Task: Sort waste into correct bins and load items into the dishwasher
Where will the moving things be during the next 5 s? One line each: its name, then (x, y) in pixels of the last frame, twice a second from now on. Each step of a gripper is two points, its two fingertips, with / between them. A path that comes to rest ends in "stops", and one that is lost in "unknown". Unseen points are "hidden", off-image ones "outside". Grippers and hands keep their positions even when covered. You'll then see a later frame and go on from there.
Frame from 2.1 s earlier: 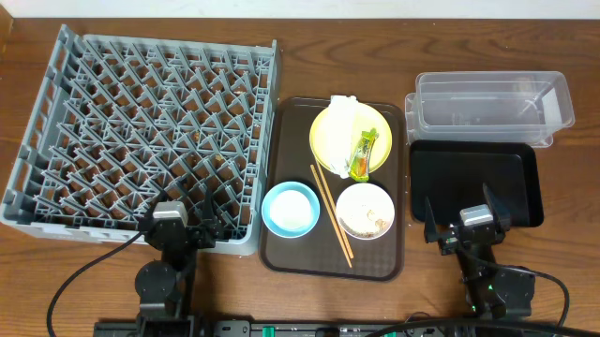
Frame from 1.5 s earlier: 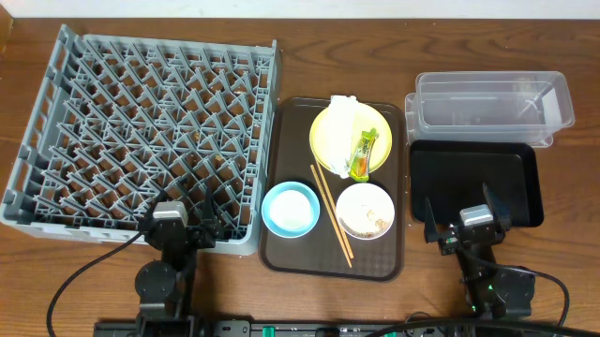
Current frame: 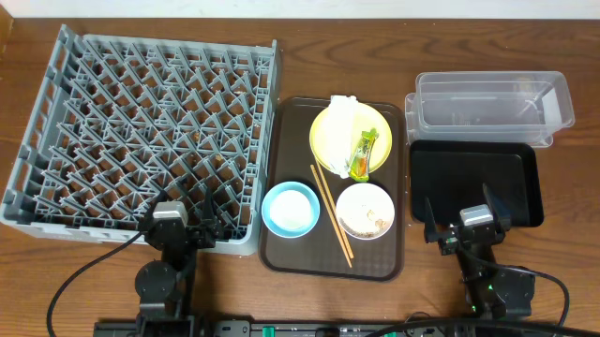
white paper napkin: (340, 136) (340, 136) (340, 136) (340, 136) (340, 136) (340, 136) (340, 136) (340, 136) (340, 136) (363, 104) (448, 86)
robot's right gripper: (428, 198)/(481, 186) (429, 197)/(482, 185) (436, 191)/(491, 184) (443, 178)/(499, 173) (430, 130)/(482, 123) (422, 119)/(465, 112) (365, 97)/(404, 84) (329, 123)/(359, 114) (336, 137)/(351, 134) (370, 95)/(370, 95) (466, 80)/(467, 81)

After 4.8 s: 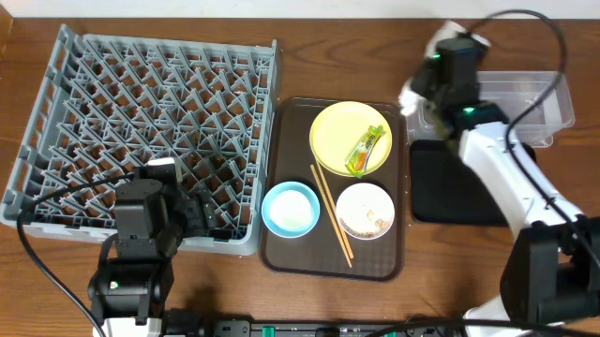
white paper napkin: (433, 67) (470, 113) (470, 113) (470, 113) (470, 113) (470, 113) hidden (470, 113) stops
green snack wrapper: (365, 151) (365, 151) (365, 151) (365, 150) (380, 144) (447, 120) hidden (472, 108) stops
pinkish white bowl: (365, 211) (365, 211) (365, 211) (365, 211) (365, 211) (365, 211) (365, 211) (365, 211) (365, 211) (366, 205) (367, 198)
robot's right gripper: (439, 71)/(439, 71) (467, 68)/(491, 97) (382, 88)/(414, 96) (353, 147)/(382, 149) (363, 145)/(363, 145) (457, 88)/(458, 89) (422, 87)/(451, 102) (342, 191)/(369, 178) (329, 220)/(348, 208) (337, 221)/(343, 218) (346, 219)/(350, 217)

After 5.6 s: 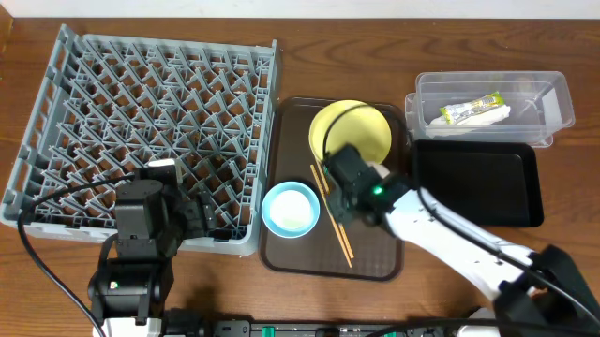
pinkish white bowl: (369, 189) (395, 184) (420, 179) (445, 174) (469, 169) (495, 172) (495, 170) (497, 168) (471, 162) (404, 151) (370, 114)
rice food scraps: hidden hidden hidden (451, 189) (470, 198) (480, 198) stops
robot's right gripper: (343, 195)/(343, 195) (387, 149)/(387, 149) (418, 160)/(418, 160) (445, 158)/(445, 158) (478, 154)/(478, 154) (510, 158)/(510, 158) (514, 154)/(514, 154) (517, 151)/(517, 151) (482, 147)/(482, 147) (406, 141)/(406, 141) (352, 121)/(352, 121)

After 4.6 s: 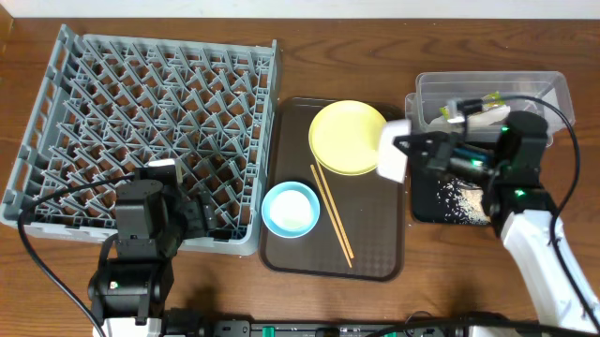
pinkish white bowl: (395, 150) (366, 109) (352, 118) (347, 127) hidden hidden hidden (345, 132) stops
white cup: (291, 210) (291, 210) (291, 210) (291, 210) (291, 210) (295, 180) (300, 149) (299, 137) (285, 162) (277, 174) (279, 167)
robot's left gripper: (165, 195)/(208, 191) (165, 195)/(208, 191) (165, 195)/(208, 191) (165, 195)/(208, 191) (165, 195)/(208, 191) (165, 195)/(208, 191) (194, 168)/(235, 172) (256, 134)/(280, 167) (278, 153)/(285, 201) (279, 162)/(283, 201) (279, 161)/(283, 201)
robot's right gripper: (397, 140)/(397, 140) (348, 115)/(348, 115) (333, 137)/(333, 137) (330, 154)/(338, 148) (305, 170)/(316, 160) (309, 198)/(309, 198) (338, 116)/(338, 116) (309, 127)/(309, 127) (288, 157)/(288, 157) (282, 159)/(282, 159) (283, 159)/(283, 159)

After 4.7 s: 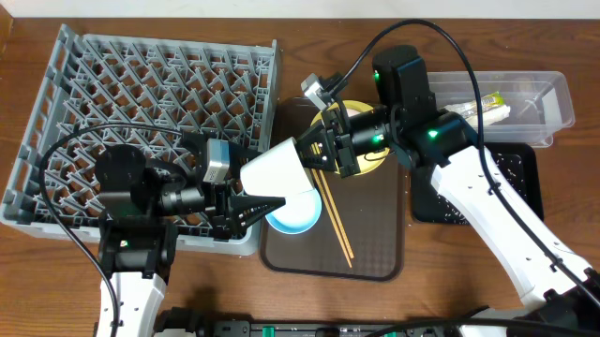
white cup: (277, 172) (281, 163) (300, 160) (294, 212) stops
robot's left gripper: (279, 161)/(283, 201) (279, 161)/(284, 200) (251, 146)/(263, 171) (243, 146)/(257, 166) (242, 147)/(257, 167) (242, 148)/(258, 168) (238, 151)/(255, 166) (212, 162)/(238, 166) (199, 164)/(239, 169) (244, 167)/(286, 180) (275, 179)/(318, 198)
robot's right gripper: (282, 159)/(282, 159) (282, 163)/(282, 159) (328, 122)/(335, 118) (351, 121)/(357, 119) (351, 125)/(359, 122) (341, 133)/(351, 129) (341, 138)/(355, 133) (320, 172)/(343, 158) (324, 175)/(355, 160) (378, 141)/(422, 138) (383, 141)/(427, 140)

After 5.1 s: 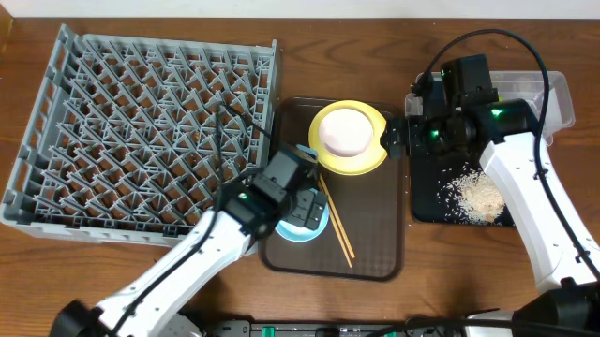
white cup: (299, 211) hidden hidden hidden hidden hidden (181, 189) (179, 186) stops
light blue bowl: (299, 213) (299, 213) (299, 213) (299, 213) (299, 213) (299, 213) (299, 213) (299, 213) (299, 213) (301, 207) (285, 154)
robot's left gripper: (279, 185)/(321, 204) (288, 205)/(323, 223) (293, 205)/(321, 220) (295, 199)/(322, 213) (226, 161)/(260, 167) (159, 174)/(193, 168) (156, 188)/(201, 180) (211, 166)/(258, 168) (311, 199)/(348, 222) (324, 227)/(327, 229) (317, 156)/(319, 157)
robot's right gripper: (383, 141)/(427, 140) (383, 141)/(427, 140) (383, 142)/(427, 141) (383, 142)/(427, 141) (383, 142)/(427, 141) (383, 142)/(427, 141) (383, 142)/(427, 141) (391, 139)/(436, 141) (428, 133)/(472, 150) stops

